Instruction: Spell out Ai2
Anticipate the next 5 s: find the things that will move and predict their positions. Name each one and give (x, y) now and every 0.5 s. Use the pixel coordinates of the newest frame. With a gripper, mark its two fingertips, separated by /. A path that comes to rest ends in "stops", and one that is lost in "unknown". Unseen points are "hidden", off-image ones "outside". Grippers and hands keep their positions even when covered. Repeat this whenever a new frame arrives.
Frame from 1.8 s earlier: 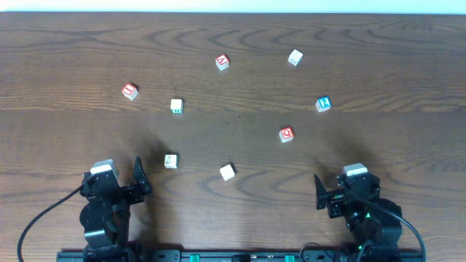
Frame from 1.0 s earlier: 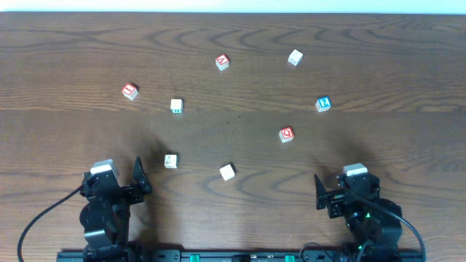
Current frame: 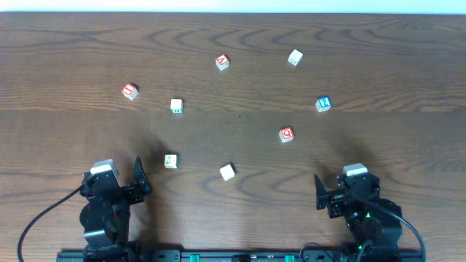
robot's left gripper: (101, 167)/(137, 159) (101, 167)/(137, 159) (101, 167)/(137, 159) (101, 167)/(137, 159) (97, 161)/(133, 152) (98, 141)/(132, 131) (94, 89)/(125, 76) (100, 79)/(126, 62) (107, 85)/(132, 67) (120, 104)/(138, 80) (122, 104)/(134, 80)

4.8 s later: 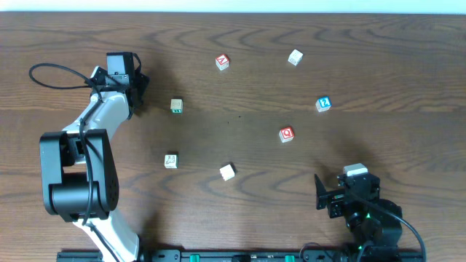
robot's left gripper: (123, 104)/(135, 80) (123, 107)/(133, 84) (122, 97)/(132, 75) (124, 100)/(133, 80) (123, 97)/(129, 84) (124, 94)/(128, 85) (123, 93)/(127, 85) (131, 82)/(137, 76) (192, 70)/(201, 68) (221, 90)/(230, 90) (232, 98)/(240, 98)

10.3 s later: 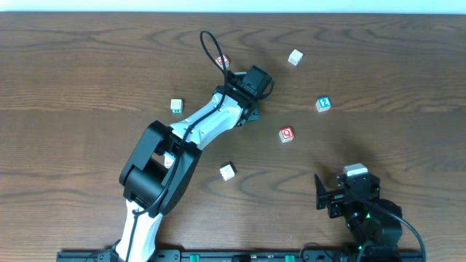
robot's left gripper: (233, 111)/(244, 110) (232, 110)/(247, 109) (217, 72)/(243, 77) (211, 56)/(235, 68) (195, 38)/(217, 54) (209, 47)/(229, 64) (213, 46)/(232, 64) (213, 51)/(231, 68) (216, 55)/(231, 70) (218, 58)/(227, 66) (218, 59)/(224, 65)

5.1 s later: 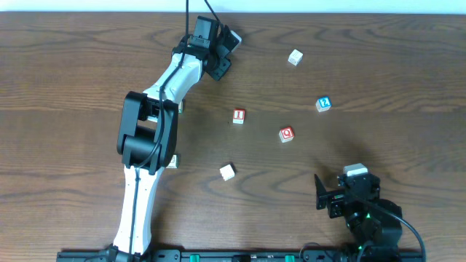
robot's left gripper: (218, 59)/(224, 64) (210, 60)/(217, 64) (213, 50)/(222, 54) (215, 83)/(225, 85) (217, 98)/(225, 98) (219, 107)/(227, 108) (220, 112)/(229, 112) stops

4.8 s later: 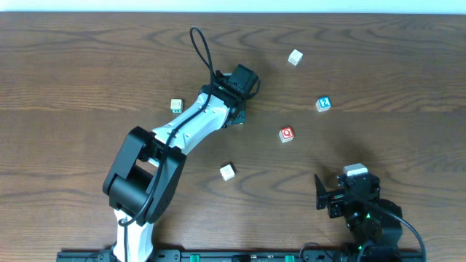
robot's left gripper: (220, 113)/(230, 113) (219, 113)/(231, 113) (219, 112)/(231, 113) (217, 111)/(217, 111) (221, 120)/(222, 120) (223, 126)/(223, 126) (224, 125)/(224, 125) (223, 122)/(224, 122) (208, 116)/(209, 116) (167, 89)/(168, 89) (170, 87)/(171, 87)

